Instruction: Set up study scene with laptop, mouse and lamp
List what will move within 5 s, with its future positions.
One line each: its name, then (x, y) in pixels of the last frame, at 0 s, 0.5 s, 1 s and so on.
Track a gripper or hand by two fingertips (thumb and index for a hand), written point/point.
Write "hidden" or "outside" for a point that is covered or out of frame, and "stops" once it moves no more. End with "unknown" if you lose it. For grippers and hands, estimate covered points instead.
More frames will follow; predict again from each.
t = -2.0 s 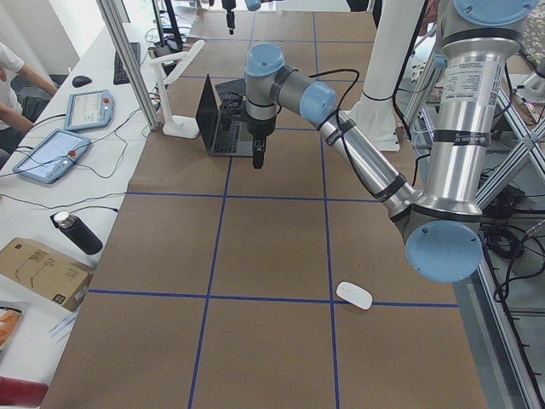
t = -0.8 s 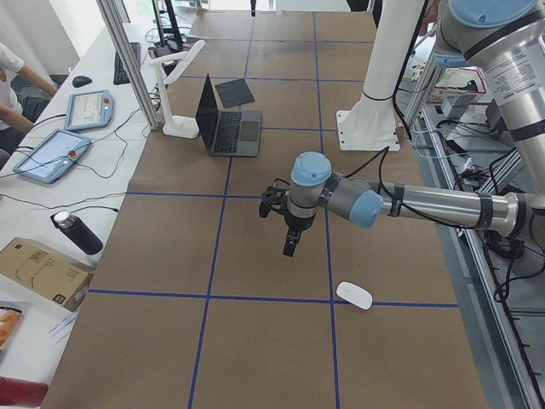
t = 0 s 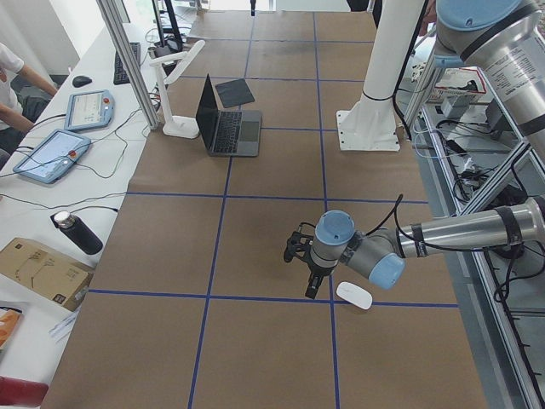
white computer mouse: (354, 295) (354, 295) (354, 295) (354, 295) (354, 295) (354, 295) (354, 295) (354, 295) (354, 295) (354, 295) (349, 283)
robot's left gripper: (310, 293)/(319, 267) (321, 297)/(331, 272) (328, 300)/(338, 276) (334, 300)/(344, 277) (339, 303)/(349, 279) (341, 303)/(351, 279) (342, 303)/(352, 280) (344, 304)/(352, 284) (343, 304)/(353, 283) (345, 304)/(353, 285) (345, 299)/(352, 285)

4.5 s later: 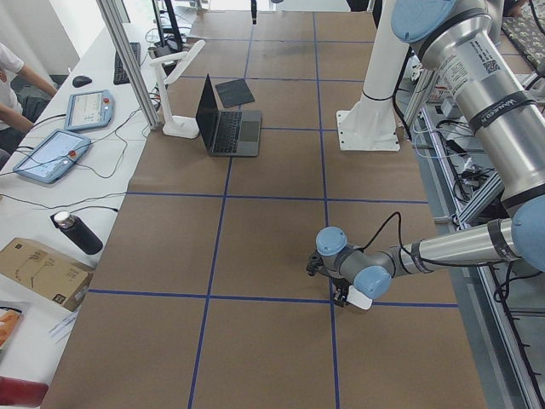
white computer mouse: (354, 295) (349, 283) (344, 272) (329, 239) (312, 199) (295, 158) (281, 135) (268, 112) (256, 93) (250, 90) (245, 88)
robot's left gripper: (345, 304)/(353, 285) (345, 299)/(352, 285) (337, 280)/(344, 267) (317, 248)/(325, 236) (302, 207)/(310, 196) (286, 163)/(291, 152) (276, 128)/(279, 119) (265, 102)/(266, 94) (251, 98)/(252, 90) (244, 94)/(245, 86) (238, 90)/(239, 82)

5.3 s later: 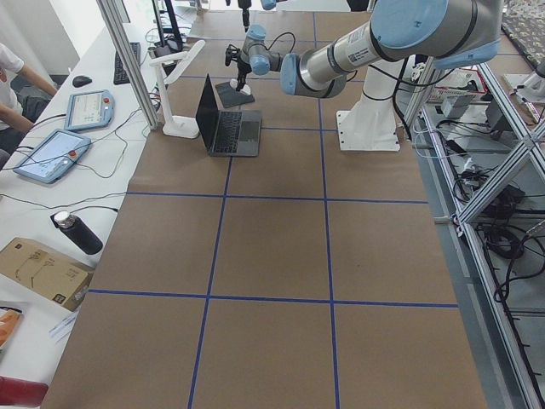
white computer mouse: (241, 87) (240, 90) (238, 94) stops
robot's left gripper: (238, 91)/(238, 83) (238, 91)/(238, 83) (238, 91)/(239, 77) (240, 78)/(240, 64) (234, 87)/(236, 72) (216, 129)/(222, 113) (198, 186)/(209, 166) (202, 237)/(215, 214) (204, 265)/(216, 240) (212, 272)/(224, 245) (224, 270)/(233, 243)
robot's right gripper: (248, 34)/(248, 27) (247, 34)/(248, 27) (248, 34)/(248, 27) (247, 33)/(247, 27) (246, 33)/(246, 27) (245, 33)/(246, 27) (243, 32)/(244, 26) (244, 31)/(245, 25) (253, 28)/(253, 21) (257, 26)/(257, 19) (259, 23)/(259, 16)

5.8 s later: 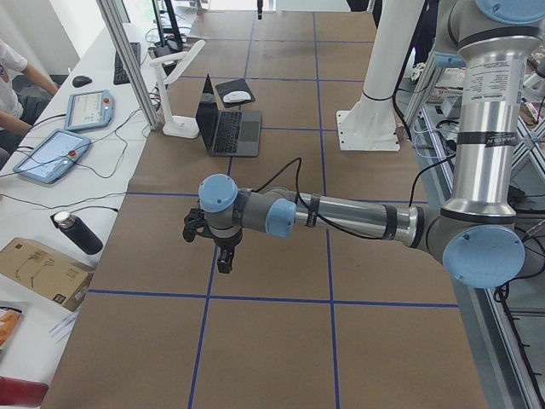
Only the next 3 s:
human hand on the left: outside outside outside outside (49, 83)/(56, 87) (57, 74)/(63, 78) (61, 68)/(67, 72)
human hand on the right: outside outside outside outside (45, 68)/(52, 64) (52, 69)/(58, 68) (56, 70)/(61, 70)
robot's left gripper: (229, 268)/(236, 240) (246, 259)/(253, 232) (246, 264)/(253, 237) (245, 263)/(252, 236) stops

